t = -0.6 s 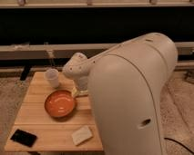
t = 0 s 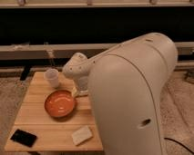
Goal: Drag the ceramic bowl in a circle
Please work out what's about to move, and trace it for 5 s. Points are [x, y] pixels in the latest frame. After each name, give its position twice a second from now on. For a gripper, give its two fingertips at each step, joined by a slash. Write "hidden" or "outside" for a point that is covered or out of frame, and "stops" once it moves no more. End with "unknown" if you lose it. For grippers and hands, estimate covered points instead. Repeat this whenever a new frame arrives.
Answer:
robot's right gripper: [75, 96]/[98, 88] [75, 96]/[98, 88] [75, 96]/[98, 88] [74, 98]/[97, 89] [73, 101]/[96, 92] [74, 102]/[97, 92] [73, 103]/[95, 93] [79, 102]/[97, 94] [76, 104]/[98, 94] [79, 105]/[101, 95] [76, 107]/[98, 95]

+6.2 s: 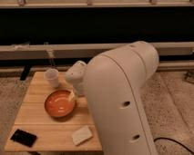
orange ceramic bowl: [60, 104] [60, 104] [60, 104] [62, 103] [65, 103] [66, 103] [66, 103] [69, 102] [73, 101] [75, 101] [78, 102]
robot's right gripper: [71, 101]/[93, 93] [68, 103]/[89, 95] [70, 107]/[87, 100] [76, 104]/[82, 102] [79, 102]/[80, 102] [79, 102]/[80, 102] [79, 100]/[80, 100] [81, 98]/[82, 98] [84, 97]/[85, 96] [88, 96]/[89, 96] [86, 98]/[95, 95]

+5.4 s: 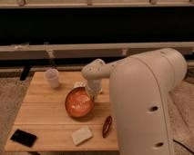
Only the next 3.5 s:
orange ceramic bowl: [79, 102] [80, 106] [77, 111] [71, 114] [65, 114] [59, 114] [55, 113] [53, 109]
robot's right gripper: [90, 98]/[94, 96] [91, 101]/[94, 100] [89, 106]/[92, 104] [83, 106]/[86, 104] [75, 105]/[78, 103] [70, 104]/[73, 102] [64, 104]/[67, 102] [62, 99]/[65, 97]

